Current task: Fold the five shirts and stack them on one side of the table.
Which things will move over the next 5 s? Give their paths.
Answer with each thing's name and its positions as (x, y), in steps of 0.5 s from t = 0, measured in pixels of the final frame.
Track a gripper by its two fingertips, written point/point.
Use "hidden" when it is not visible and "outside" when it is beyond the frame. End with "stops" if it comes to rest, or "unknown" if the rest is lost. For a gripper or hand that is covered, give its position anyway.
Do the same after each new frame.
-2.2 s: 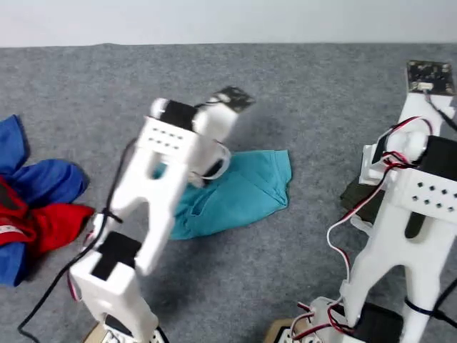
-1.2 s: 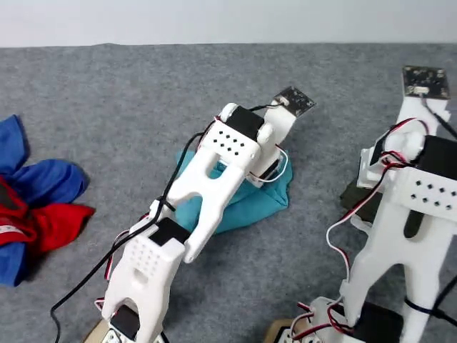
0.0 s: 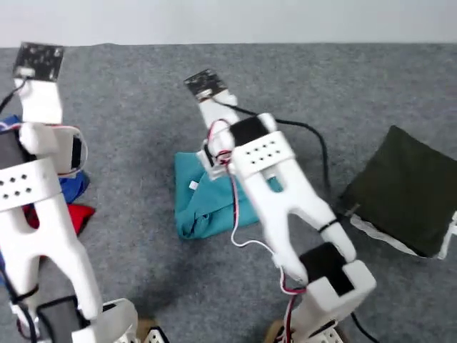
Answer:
left gripper: (60, 178)/(69, 178) (52, 192)/(61, 192) (52, 192)/(61, 192) (52, 192)/(61, 192) (53, 193)/(62, 193) (53, 193)/(62, 193) (53, 192)/(62, 192) (52, 191)/(61, 191) (53, 192)/(62, 192) (54, 193)/(64, 193) (56, 195)/(65, 195)
right gripper: (226, 184)/(233, 181) (220, 189)/(226, 185) (232, 191)/(238, 187) (266, 194)/(271, 190) (257, 195)/(262, 190) (260, 200)/(265, 195) (265, 205)/(270, 201) (259, 207)/(263, 203) (260, 211)/(265, 207) (247, 195)/(252, 191) (233, 178)/(239, 174)

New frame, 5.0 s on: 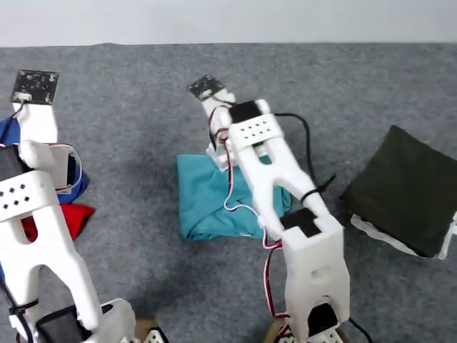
left gripper: (56, 195)/(65, 195) (56, 195)/(65, 195) (56, 195)/(65, 195) (56, 195)/(65, 195) (56, 195)/(65, 195) (56, 194)/(65, 194) (56, 194)/(65, 194) (56, 194)/(65, 194) (56, 194)/(65, 194) (56, 194)/(65, 194) (46, 196)/(55, 196)
right gripper: (233, 178)/(239, 174) (236, 184)/(241, 180) (237, 183)/(242, 179) (238, 181)/(244, 178) (241, 183)/(246, 179) (252, 195)/(257, 191) (272, 220)/(278, 216) (245, 207)/(251, 202) (240, 230)/(246, 226) (239, 235)/(245, 230) (228, 239)/(234, 234)

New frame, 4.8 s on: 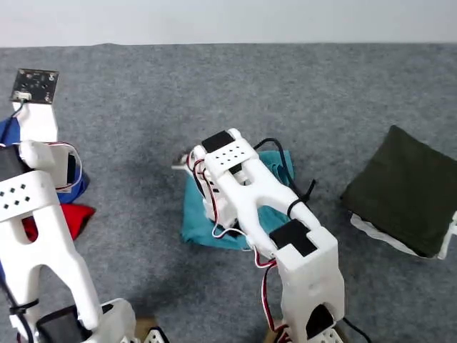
teal shirt: (238, 200) (237, 202) (236, 204) (236, 204) (236, 204) (236, 204) (236, 204) (235, 203) (234, 202) (234, 191) (236, 184)
left gripper: (56, 194)/(65, 194) (31, 199)/(40, 199) (12, 203)/(21, 203) (13, 211)/(23, 211) (30, 225)/(40, 225) (43, 235)/(52, 235) (48, 239)/(57, 239) stops
right gripper: (236, 236)/(243, 231) (214, 245)/(220, 240) (198, 247)/(203, 243) (205, 231)/(211, 227) (236, 201)/(246, 198) (261, 180)/(273, 173) (268, 175)/(275, 160) (269, 169)/(271, 161) (267, 167)/(270, 161) (276, 151)/(278, 145) (278, 136)/(281, 130)

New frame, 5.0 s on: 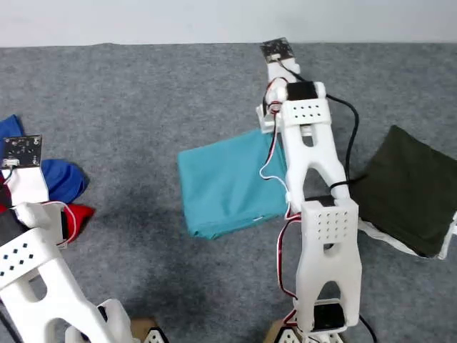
teal shirt: (236, 184) (233, 186) (233, 186) (233, 186) (235, 183) (246, 166) (251, 150) stops
right gripper: (278, 136)/(281, 130) (284, 136)/(287, 124) (266, 159)/(270, 139) (263, 175)/(266, 149) (264, 174)/(266, 157) (283, 149)/(278, 139) (285, 133)/(276, 128) (284, 131)/(280, 117) (267, 147)/(273, 126) (256, 146)/(271, 124) (253, 156)/(267, 135)

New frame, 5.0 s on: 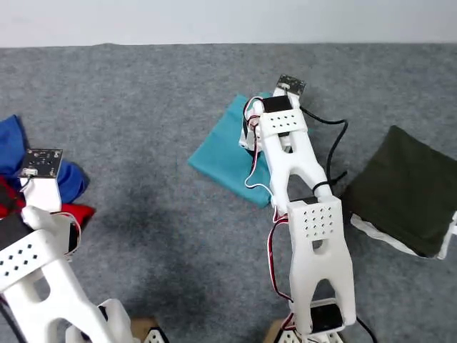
teal shirt: (251, 149) (289, 146) (327, 144) (365, 143) (397, 151) (410, 181) (416, 186) (416, 189) (417, 189) stops
left gripper: (52, 247)/(61, 248) (52, 247)/(61, 248) (52, 247)/(61, 248) (52, 247)/(61, 248) (52, 247)/(61, 248) (52, 247)/(61, 248) (52, 247)/(61, 248) (52, 247)/(61, 248) (52, 247)/(61, 248) (52, 247)/(61, 248) (43, 237)/(53, 238)
right gripper: (253, 156)/(267, 135) (291, 147)/(302, 131) (328, 138)/(337, 127) (366, 133)/(373, 126) (404, 149)/(411, 142) (436, 179)/(445, 171) (431, 165)/(446, 151) (403, 163)/(411, 154) (413, 153)/(421, 146) (439, 176)/(446, 171) (411, 162)/(418, 158)

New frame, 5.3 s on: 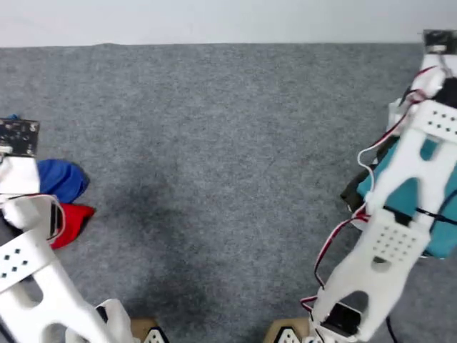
red shirt: (30, 222) (30, 222) (30, 222) (31, 214) (39, 161) (46, 108) (123, 119) (188, 143) (184, 146) stops
left gripper: (39, 232)/(49, 233) (2, 234)/(16, 236) outside outside outside (14, 44)/(21, 47) (72, 76)/(83, 79) (104, 112)/(119, 116) (63, 132)/(73, 135) (51, 141)/(61, 144) (39, 150)/(49, 152)
right gripper: (396, 154)/(403, 152) (380, 189)/(386, 186) (378, 197)/(384, 194) (377, 202)/(383, 199) (377, 202)/(383, 199) (377, 202)/(383, 199) (377, 202)/(383, 199) (350, 200)/(357, 197) (285, 197)/(293, 193) (254, 200)/(263, 192) (223, 203)/(232, 191)

